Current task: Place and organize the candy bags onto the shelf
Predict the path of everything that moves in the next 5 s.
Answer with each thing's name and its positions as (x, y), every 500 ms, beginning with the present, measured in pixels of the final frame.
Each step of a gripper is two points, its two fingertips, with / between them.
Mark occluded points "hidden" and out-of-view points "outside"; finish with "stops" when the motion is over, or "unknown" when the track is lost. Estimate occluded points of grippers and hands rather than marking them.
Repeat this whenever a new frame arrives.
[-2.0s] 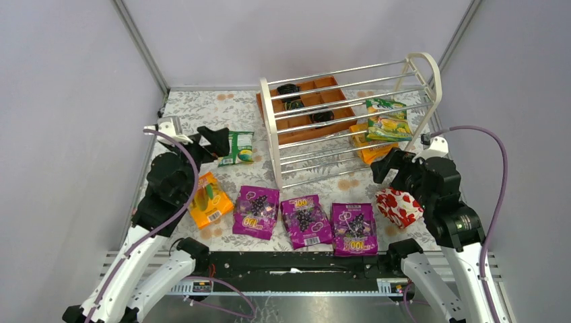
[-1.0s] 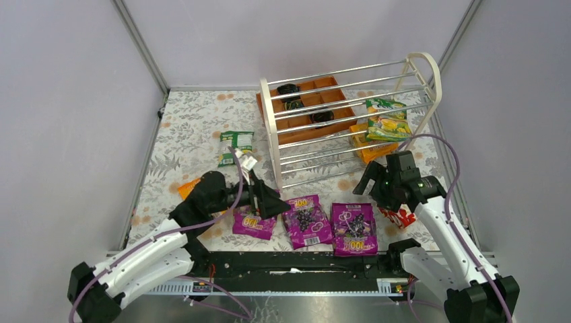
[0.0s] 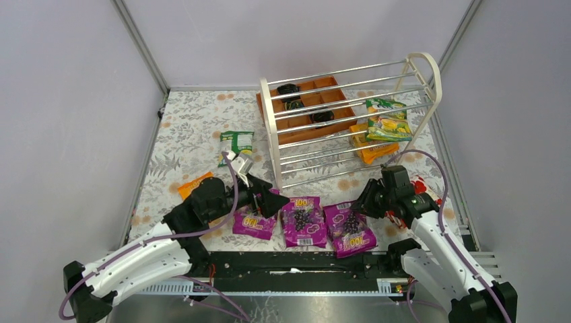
purple candy bag: (350, 228) (355, 228) (355, 226) (344, 220) (344, 215) (343, 188) (336, 138) (317, 99) (298, 88) (297, 93) (296, 94)
robot's left gripper: (273, 185)/(289, 198) (273, 184)/(290, 197) (273, 181)/(291, 194) (273, 178)/(290, 192) (274, 175)/(292, 190) (262, 150)/(284, 168) (220, 124)/(250, 131) (216, 133)/(246, 136) (219, 134)/(249, 136) stops
robot's right gripper: (351, 207)/(356, 210) (345, 206)/(367, 217) (359, 210)/(383, 223) (341, 204)/(358, 215) (344, 200)/(348, 202) (356, 185)/(360, 186) (359, 126)/(362, 127) (322, 71)/(324, 74) (298, 69)/(300, 72) (299, 76)/(301, 80) (301, 68)/(316, 86)

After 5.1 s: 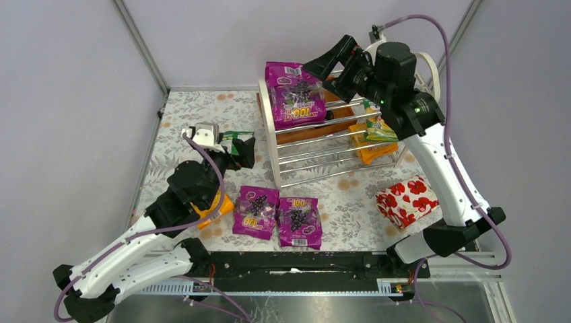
purple candy bag: (300, 222) (300, 222) (300, 222) (300, 222) (300, 222) (300, 222) (299, 222) (298, 219) (303, 218) (336, 205) (371, 157)
robot's right gripper: (304, 67)/(322, 82) (279, 77)/(300, 77) (254, 79)/(274, 76) (284, 89)/(310, 81) (322, 181)/(342, 173) (313, 220)/(330, 225) (305, 216)/(319, 225) (302, 214)/(309, 217) (308, 212)/(311, 213) (336, 205)/(339, 205) (387, 153)/(392, 152)

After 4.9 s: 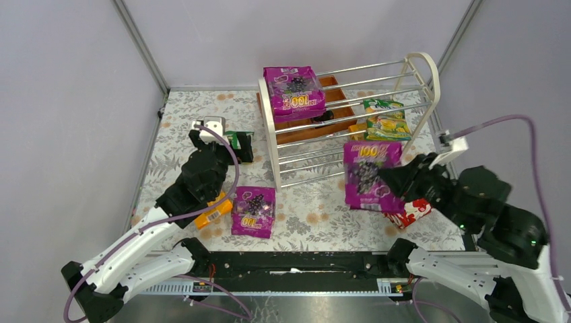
purple candy bag: (374, 177) (363, 104) (380, 80) (372, 75) (353, 81) (348, 85) stops
robot's right gripper: (377, 169)/(381, 169) (360, 96)/(365, 95) (387, 63)/(391, 63) (375, 67)/(376, 69) (356, 71)/(357, 73) (350, 74)/(355, 79) (358, 69)/(376, 77) (351, 76)/(365, 80) (352, 73)/(376, 78) (359, 133)/(379, 125) (321, 199)/(333, 197)

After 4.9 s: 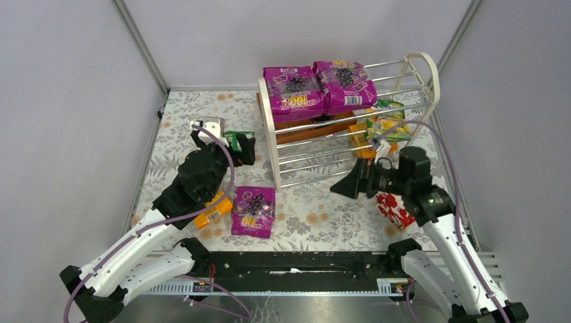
purple candy bag: (253, 211) (253, 211) (253, 211) (254, 211) (258, 213) (261, 211) (261, 211) (262, 210) (265, 209) (274, 207) (277, 207)
robot's right gripper: (330, 188)/(343, 186) (285, 223)/(302, 224) (259, 222)/(277, 227) (261, 217)/(275, 220) (277, 220)/(286, 218) (276, 229)/(285, 226) (305, 200)/(322, 201) (279, 222)/(290, 223) (289, 213)/(289, 213) (301, 199)/(313, 199) (285, 205)/(300, 214)

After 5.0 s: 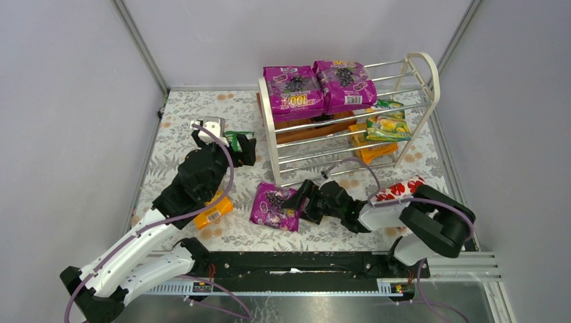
purple candy bag: (277, 207) (269, 206) (273, 208) (303, 206) (319, 172) (319, 97) (337, 40) (378, 41) (397, 60) (404, 69) (405, 78)
robot's right gripper: (283, 204)/(297, 214) (282, 205)/(287, 208) (290, 208)/(290, 208) (311, 206)/(311, 206) (336, 171)/(336, 171) (336, 82)/(336, 82) (346, 22)/(346, 22) (389, 20)/(389, 20) (404, 57)/(404, 57) (417, 79)/(417, 79) (415, 94)/(415, 94)

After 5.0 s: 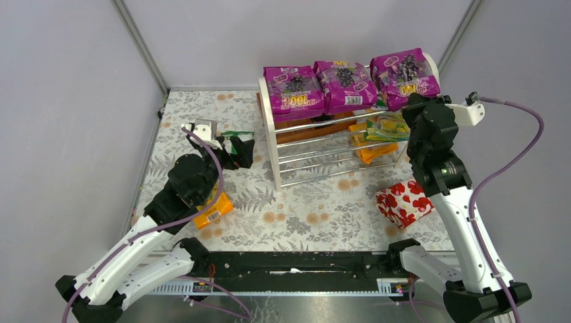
green candy bag: (236, 148) (236, 148) (236, 148) (236, 148) (236, 148) (236, 148) (237, 148) (240, 146) (241, 146) (238, 145) (226, 141)
robot's left gripper: (225, 136)/(253, 139) (225, 137)/(253, 139) (225, 136)/(253, 139) (228, 137)/(256, 140) (226, 148)/(254, 147) (210, 155)/(233, 145) (216, 150)/(234, 138) (225, 150)/(236, 141) (228, 149)/(231, 146) (227, 142)/(227, 142) (220, 136)/(221, 135)
robot's right gripper: (415, 94)/(415, 94) (404, 85)/(404, 85) (401, 84)/(414, 103) (379, 137)/(406, 139) (338, 178)/(354, 173) (333, 181)/(348, 174) stops

